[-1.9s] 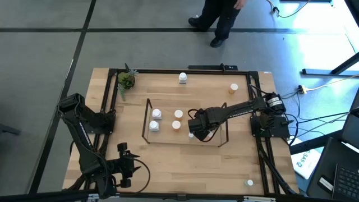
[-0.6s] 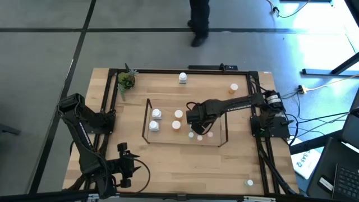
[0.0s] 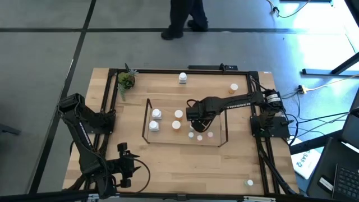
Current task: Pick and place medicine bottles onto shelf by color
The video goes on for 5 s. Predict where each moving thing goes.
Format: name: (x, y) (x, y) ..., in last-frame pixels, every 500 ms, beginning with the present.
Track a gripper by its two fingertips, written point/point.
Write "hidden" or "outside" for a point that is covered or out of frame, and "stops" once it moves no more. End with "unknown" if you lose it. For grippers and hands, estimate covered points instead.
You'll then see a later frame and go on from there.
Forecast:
robot's right gripper: (205, 119)/(208, 115) (205, 118)/(208, 115) (205, 118)/(208, 115) (205, 118)/(208, 115) (204, 119)/(209, 115) (204, 120)/(209, 115) (200, 118)/(205, 113) (205, 138)/(208, 132) (204, 137)/(209, 131) (208, 136)/(213, 131) (205, 138)/(210, 133)

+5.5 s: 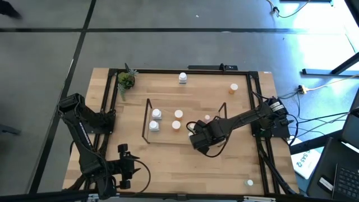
robot's right gripper: (206, 138)/(210, 132) (206, 138)/(210, 132) (206, 137)/(209, 132) (206, 136)/(211, 128) (211, 138)/(217, 131) (212, 138)/(217, 131) (212, 138)/(217, 131) (209, 137)/(214, 130) (210, 136)/(214, 128) stops

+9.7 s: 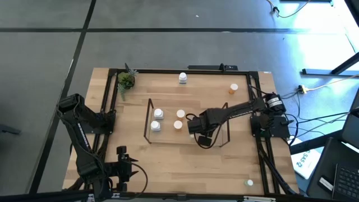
robot's right gripper: (207, 132)/(208, 127) (206, 131)/(208, 126) (206, 131)/(208, 124) (207, 130)/(209, 124) (206, 130)/(208, 123) (200, 129)/(202, 122) (201, 142)/(201, 134) (201, 146)/(201, 138) (201, 142)/(202, 134) stops

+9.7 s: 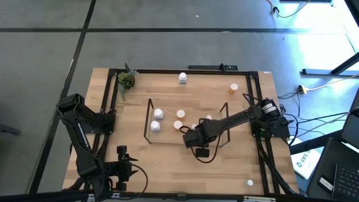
robot's left gripper: (138, 161)/(138, 171) (138, 161)/(138, 171) (138, 161)/(138, 171) (138, 161)/(138, 171) (138, 161)/(138, 171) (138, 161)/(138, 171) (138, 161)/(138, 171) (138, 161)/(138, 171) (138, 161)/(138, 171) (140, 143)/(142, 152) (139, 100)/(141, 109)
robot's right gripper: (201, 142)/(202, 137) (207, 144)/(207, 139) (208, 143)/(208, 138) (209, 142)/(209, 137) (207, 141)/(208, 137) (208, 141)/(209, 136) (209, 142)/(210, 135) (211, 140)/(212, 133) (203, 141)/(205, 133) (199, 137)/(200, 129) (201, 122)/(203, 114)

